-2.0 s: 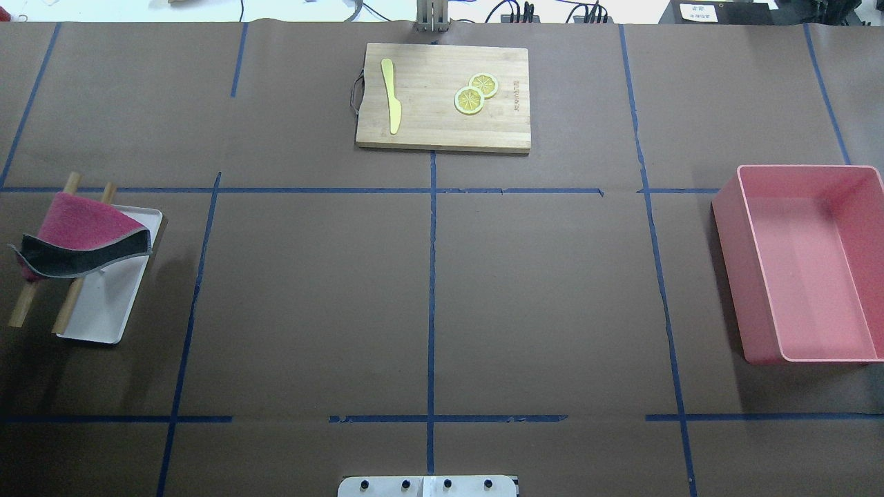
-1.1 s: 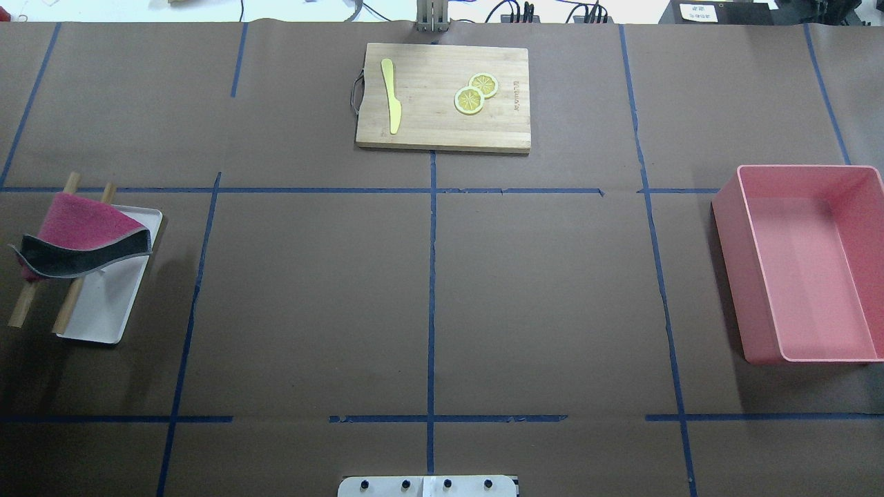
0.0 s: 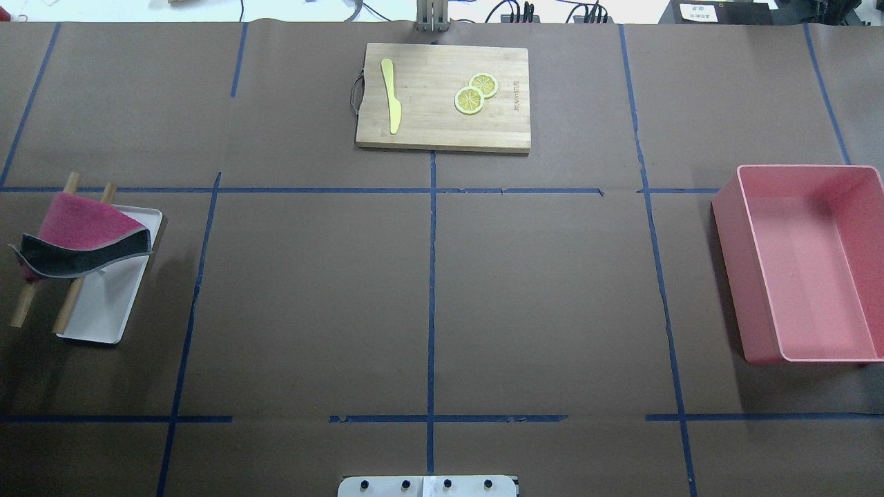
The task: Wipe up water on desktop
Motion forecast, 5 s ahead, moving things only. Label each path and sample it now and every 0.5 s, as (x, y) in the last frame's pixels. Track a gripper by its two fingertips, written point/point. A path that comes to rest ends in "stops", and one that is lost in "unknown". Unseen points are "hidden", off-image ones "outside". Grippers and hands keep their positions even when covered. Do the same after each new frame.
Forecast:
pink and grey cloth: (83, 237) (83, 237) (83, 237) (83, 237) (83, 237) (83, 237) (83, 237) (83, 237) (82, 238) (77, 231) (81, 192)
robot's left gripper: outside outside/(2, 196) outside/(35, 225) outside/(43, 236) (6, 247)/(42, 240) (17, 246)/(39, 242) (19, 247)/(41, 243) (24, 251)/(43, 247) (35, 250)/(36, 250) (29, 241)/(30, 241) (23, 176)/(23, 176)

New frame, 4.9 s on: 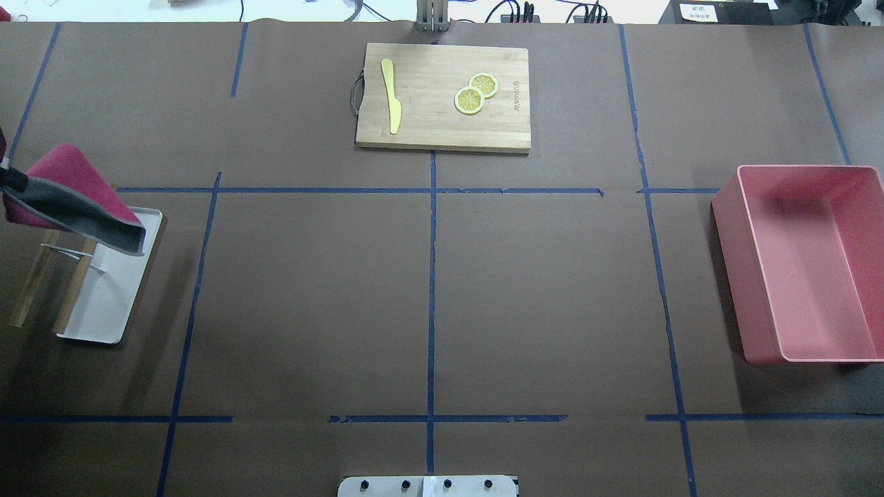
pink and grey cloth: (72, 197) (129, 166) (191, 145) (265, 149) (321, 144) (351, 166) (379, 192) (397, 210) (401, 218) stops
robot's left gripper: (22, 190)/(23, 190) (52, 139)/(53, 138) (154, 126)/(155, 125) (242, 140)/(242, 140) (292, 133)/(293, 132) (324, 156)/(325, 155) (359, 191)/(359, 190) (379, 205)/(380, 205) (387, 219)/(388, 219) stops
robot's right gripper: outside (870, 132)/outside (731, 146)/(776, 142) (595, 151)/(642, 142) (476, 197)/(526, 173) (413, 247)/(463, 212) (405, 257)/(455, 221) (397, 261)/(445, 227) (395, 260)/(440, 228) (395, 257)/(435, 229) (406, 244)/(416, 237)

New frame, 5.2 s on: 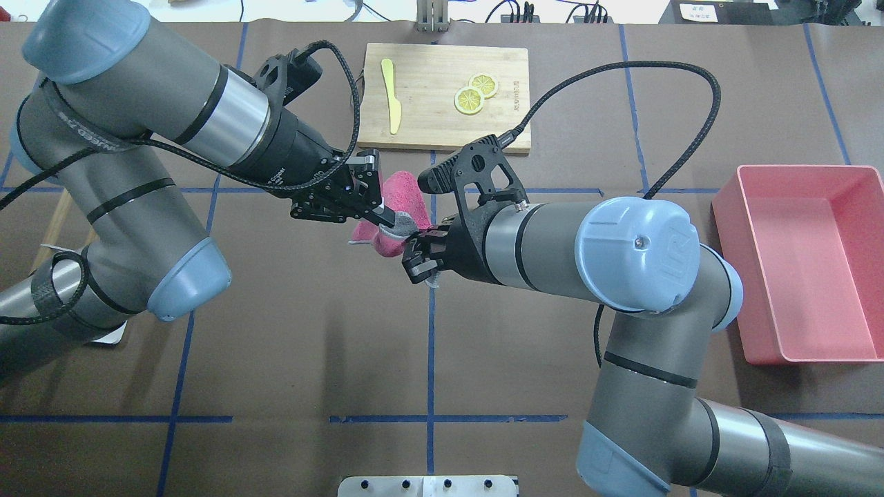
pink and grey cloth: (398, 222) (400, 231) (407, 241) (434, 252) (497, 284) (554, 310) (585, 313) (573, 313) (556, 290) (582, 250) (620, 213)
robot's left gripper: (389, 221)/(390, 220) (390, 222)/(392, 221) (368, 230)/(404, 214) (329, 198)/(381, 169) (246, 159)/(295, 122) (170, 108)/(216, 70) (78, 105)/(126, 83) (20, 112)/(68, 97) (15, 116)/(64, 101) (15, 118)/(64, 103) outside/(9, 109)
robot's right gripper: (410, 240)/(412, 239) (410, 240)/(411, 239) (413, 240)/(414, 239) (441, 245)/(443, 244) (510, 287)/(512, 286) (562, 299)/(564, 298) (605, 301)/(607, 301) (584, 300)/(586, 300) (557, 274)/(559, 274) (593, 230)/(594, 230) (637, 192)/(639, 192)

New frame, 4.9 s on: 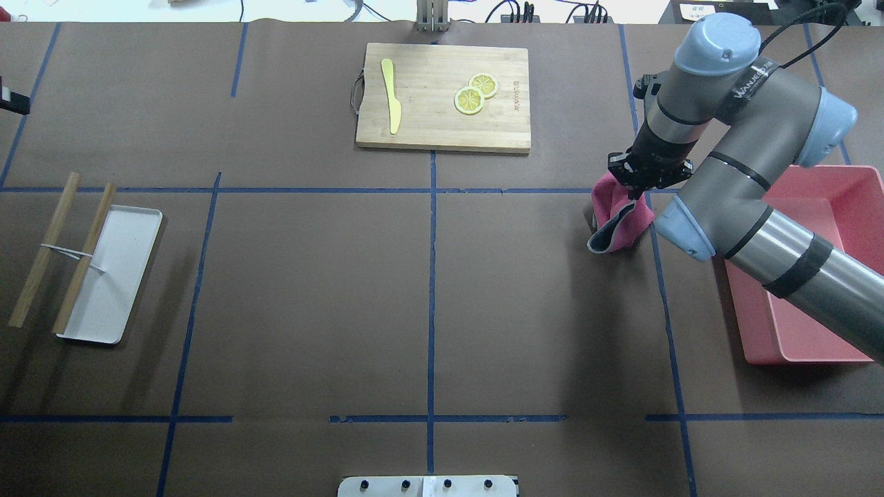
pink and grey cloth: (619, 214) (615, 222) (567, 289) (533, 336) (541, 318) (574, 261) (611, 207) (701, 184) (808, 181) (852, 201) (833, 234)
robot's left gripper: outside/(25, 108) outside outside outside outside outside outside outside outside stops
robot's right gripper: (631, 196)/(632, 197) (627, 200)/(629, 200) (560, 268)/(562, 268) (514, 337)/(516, 337) (536, 297)/(537, 297) (581, 235)/(583, 235) (623, 192)/(625, 192) (731, 174)/(733, 174) (873, 157)/(876, 157) outside outside

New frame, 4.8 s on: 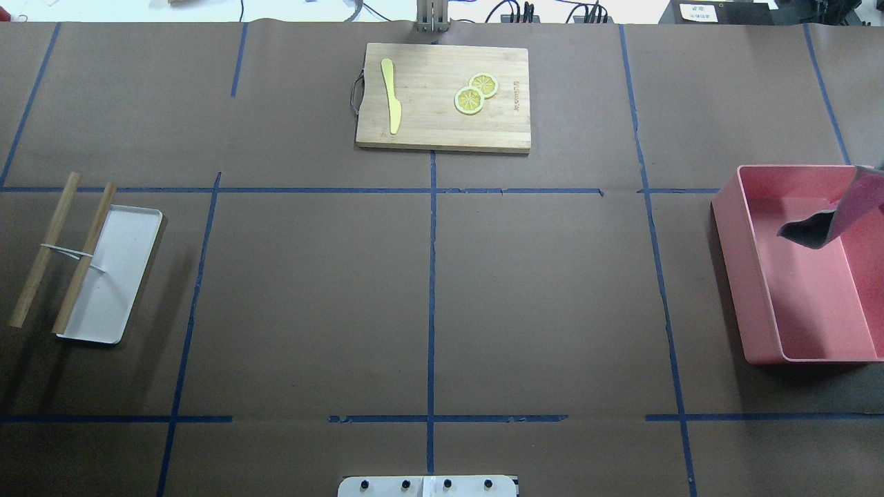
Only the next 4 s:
pink and grey cloth: (854, 210) (808, 265) (802, 272) stops

